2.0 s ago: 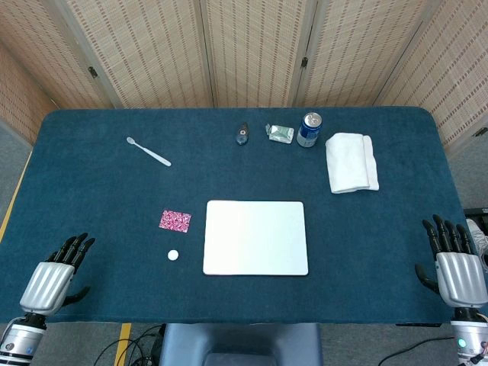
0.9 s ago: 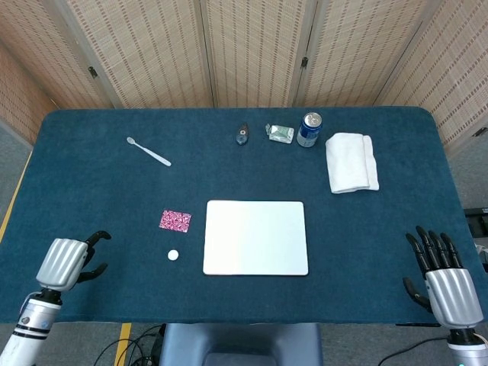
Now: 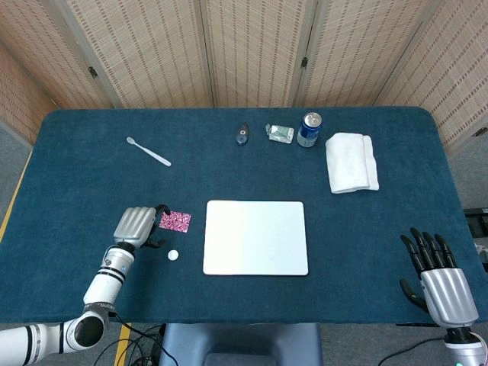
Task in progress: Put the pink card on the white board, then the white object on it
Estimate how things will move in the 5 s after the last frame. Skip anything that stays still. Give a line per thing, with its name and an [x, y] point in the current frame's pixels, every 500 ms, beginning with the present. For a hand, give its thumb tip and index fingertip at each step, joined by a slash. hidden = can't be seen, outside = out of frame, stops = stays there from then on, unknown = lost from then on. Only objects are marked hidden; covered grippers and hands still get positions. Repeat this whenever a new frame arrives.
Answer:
pink patterned card: [175, 221] [175, 221] [175, 221] [175, 221] [175, 221] [175, 221] [175, 222] [177, 223] [185, 225] [214, 237] [241, 244]
left hand: [165, 241]/[169, 213] [169, 235]/[173, 210] [172, 233]/[175, 208] [174, 233]/[177, 210] [172, 232]/[175, 209] [170, 231]/[172, 210] [170, 232]/[173, 212] [172, 231]/[174, 213] [178, 233]/[181, 216] [206, 245]/[209, 226] [235, 253]/[237, 233]
right hand: [402, 280]/[402, 236] [403, 278]/[404, 233] [406, 277]/[407, 232] [407, 275]/[410, 230] [409, 273]/[413, 228] [409, 271]/[414, 226] [408, 269]/[412, 225] [407, 270]/[411, 225] [406, 273]/[408, 228] [404, 281]/[404, 236] [401, 292]/[398, 246]

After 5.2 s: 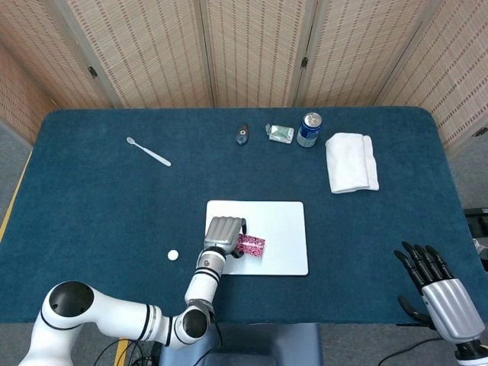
left hand: [242, 253]/[245, 233] [241, 248]/[244, 225] [224, 253]/[227, 228] [192, 266]/[195, 241] [181, 266]/[183, 243] [176, 264]/[178, 243] [177, 265]/[178, 246] stops
right hand: [400, 297]/[396, 251] [396, 293]/[391, 249] [395, 296]/[388, 252] [390, 300]/[381, 259] [389, 299]/[379, 258] [388, 297]/[379, 257] stops

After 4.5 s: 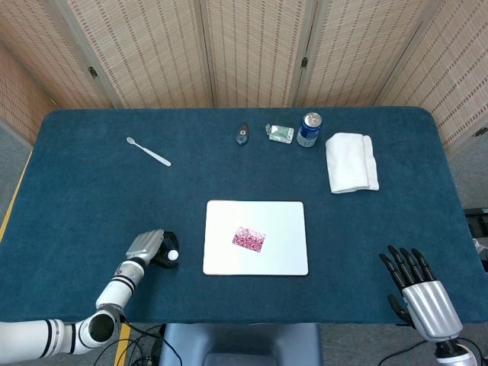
small white disc: [173, 255] [173, 255] [173, 255] [177, 255] [202, 252] [239, 246] [252, 240] [250, 239] stops
left hand: [178, 264]/[178, 249] [178, 263]/[177, 250] [177, 263]/[176, 250] [182, 262]/[181, 249] [206, 259]/[206, 245] [243, 253]/[243, 240] [255, 247]/[256, 235] [252, 246]/[255, 233] [250, 245]/[254, 231] [213, 271]/[229, 226] [95, 277]/[94, 224]
right hand: [390, 295]/[380, 255] [389, 295]/[380, 255] [388, 296]/[380, 255] [388, 297]/[379, 256] [391, 297]/[383, 256] [402, 291]/[397, 248] [407, 285]/[405, 242] [408, 283]/[406, 239] [409, 282]/[406, 239] [405, 286]/[401, 243] [407, 272]/[407, 230]

